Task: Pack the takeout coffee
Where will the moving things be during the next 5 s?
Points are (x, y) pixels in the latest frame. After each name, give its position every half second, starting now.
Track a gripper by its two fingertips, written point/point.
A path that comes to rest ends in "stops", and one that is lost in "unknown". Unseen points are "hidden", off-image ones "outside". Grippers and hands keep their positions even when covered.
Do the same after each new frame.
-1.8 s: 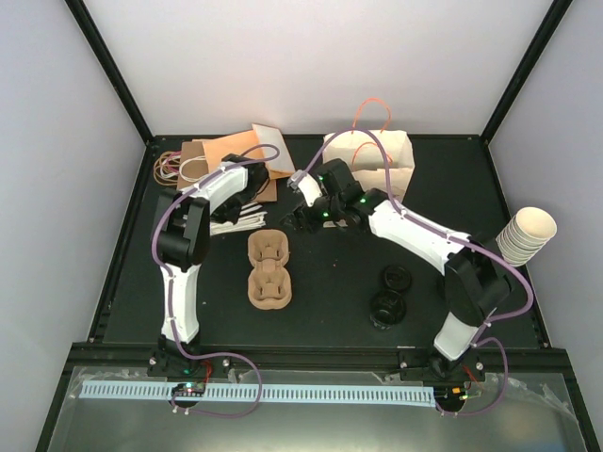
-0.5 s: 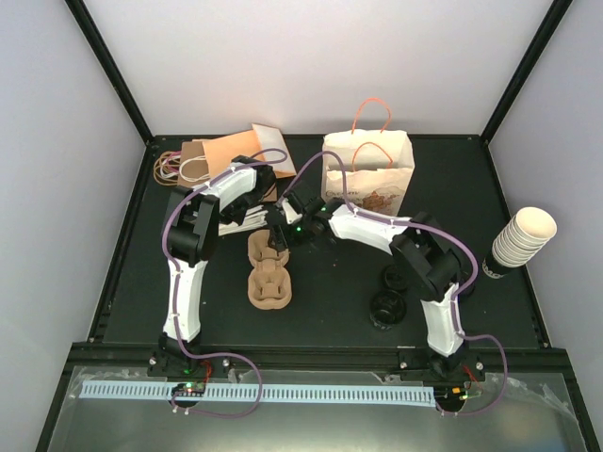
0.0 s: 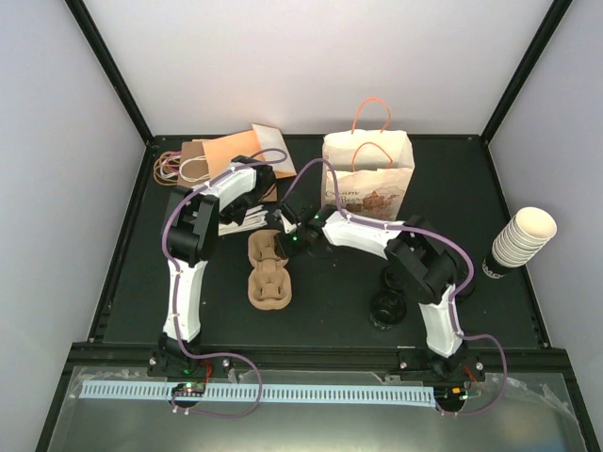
brown pulp cup carrier: (269, 269) (295, 290) (297, 292) stops
clear jar of wrapped straws: (227, 223) (227, 223) (227, 224) (228, 224) (230, 227) (232, 234) (234, 244) (235, 247) (245, 241) (250, 240) (248, 246)
single white wrapped straw: (229, 217) (229, 217) (229, 217) (230, 217) (232, 219) (235, 225) (238, 232) (239, 233) (249, 227) (256, 225) (256, 226)
left gripper: (222, 223)/(239, 224) (222, 223)/(239, 224) (222, 224)/(239, 225) (222, 224)/(239, 225) (222, 225)/(239, 226) (222, 231)/(240, 233) (222, 241)/(242, 244) (223, 242)/(243, 246) (233, 231)/(254, 234) (236, 226)/(259, 228) (229, 233)/(255, 233)
right gripper: (278, 252)/(286, 256) (304, 271)/(313, 276) (297, 255)/(309, 267) (290, 239)/(304, 257) (282, 236)/(300, 253) (281, 235)/(298, 251) (285, 233)/(299, 250) (286, 221)/(296, 233) (283, 222)/(291, 233) (299, 217)/(303, 233) (304, 218)/(309, 235)

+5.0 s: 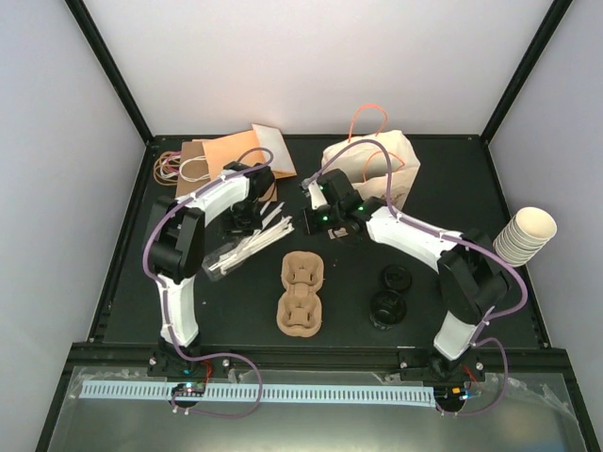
clear jar of wrapped straws: (248, 247) (261, 262) (262, 263) (261, 263) (261, 263) (263, 262) (264, 261) (267, 254) (270, 242) (271, 229) (270, 217)
single white wrapped straw: (256, 226) (263, 236) (263, 236) (265, 236) (265, 236) (265, 236) (265, 236) (265, 236) hidden hidden hidden
left gripper: (229, 234)/(254, 234) (229, 236)/(255, 234) (237, 228)/(263, 222) (236, 252)/(262, 248) (237, 279)/(263, 284) (238, 286)/(267, 293) (238, 285)/(269, 292) (240, 278)/(272, 285) (244, 266)/(276, 270) (247, 252)/(279, 254) (247, 239)/(278, 240)
right gripper: (304, 218)/(309, 235) (298, 218)/(308, 235) (298, 221)/(311, 236) (300, 234)/(315, 250) (298, 235)/(318, 251) (298, 237)/(319, 252) (299, 238)/(320, 253) (299, 240)/(321, 255) stops

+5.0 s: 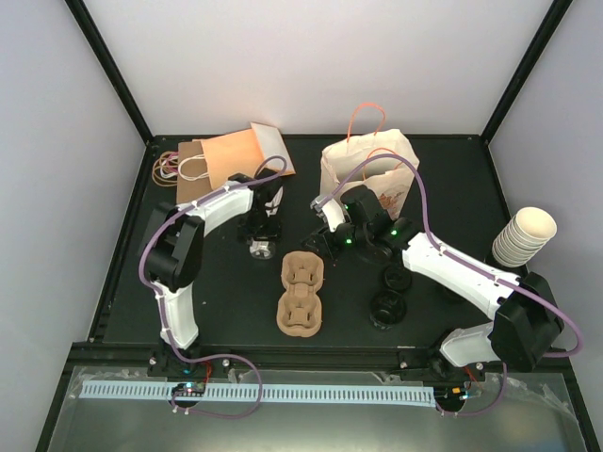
clear jar of wrapped straws: (270, 217) (271, 216) (273, 216) (274, 215) (276, 216) (279, 221) (277, 222) (270, 214) (261, 207) stops
left gripper: (247, 238)/(278, 239) (250, 236)/(278, 239) (253, 235)/(279, 239) (254, 237)/(279, 241) (256, 240)/(279, 245) (260, 245)/(281, 253) (261, 246)/(280, 257) (255, 243)/(277, 252) (249, 236)/(275, 244) stops
right gripper: (302, 242)/(324, 258) (303, 242)/(325, 258) (304, 242)/(325, 258) (305, 240)/(326, 257) (305, 239)/(326, 256) (305, 238)/(327, 254) (304, 235)/(326, 250) (301, 230)/(322, 242) (285, 229)/(300, 242) (269, 228)/(283, 241) (261, 227)/(278, 239)

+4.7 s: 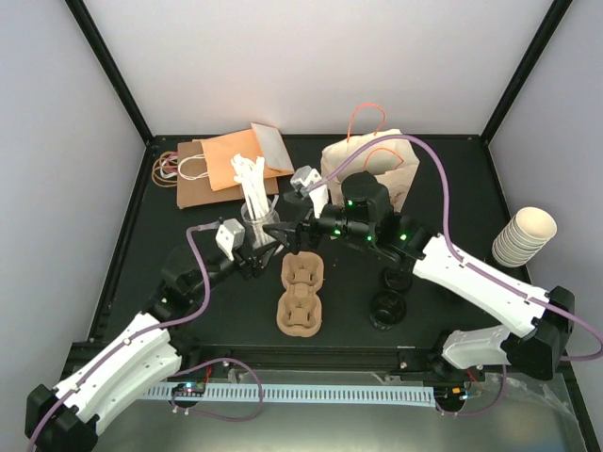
clear jar of wrapped straws: (256, 206) (257, 209) (258, 211) (260, 213) (257, 212) (238, 238) (225, 255) (216, 266) (192, 257) (178, 255) (176, 255)
left gripper: (247, 236)/(278, 244) (248, 238)/(279, 246) (250, 240)/(281, 249) (251, 245)/(278, 249) (219, 241)/(227, 243) (176, 237)/(181, 248) (171, 239)/(178, 253) (179, 243)/(186, 259) (183, 244)/(191, 260) (186, 245)/(194, 261) (188, 245)/(196, 262)
right gripper: (263, 227)/(279, 240) (260, 227)/(277, 239) (256, 226)/(276, 237) (254, 226)/(275, 236) (250, 224)/(271, 234) (231, 250)/(252, 257) (219, 268)/(241, 270) (211, 279)/(232, 278) (190, 274)/(207, 265) (181, 274)/(193, 259) (185, 274)/(193, 257)

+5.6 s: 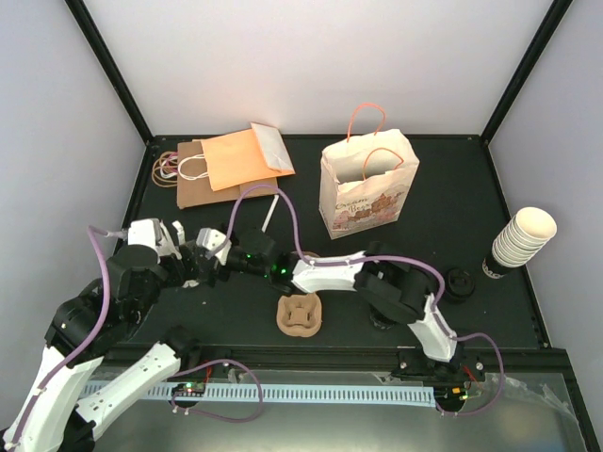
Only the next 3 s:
left gripper: (190, 245)/(198, 262) (221, 234)/(222, 250) (251, 223)/(246, 237) (278, 223)/(270, 240) (255, 237)/(252, 255) (249, 235)/(248, 253) (248, 236)/(247, 254)
right gripper: (196, 275)/(194, 252) (239, 240)/(248, 242) (281, 205)/(303, 232) (355, 214)/(368, 243) (402, 227)/(401, 254) (423, 223)/(418, 243) (420, 218)/(415, 238)

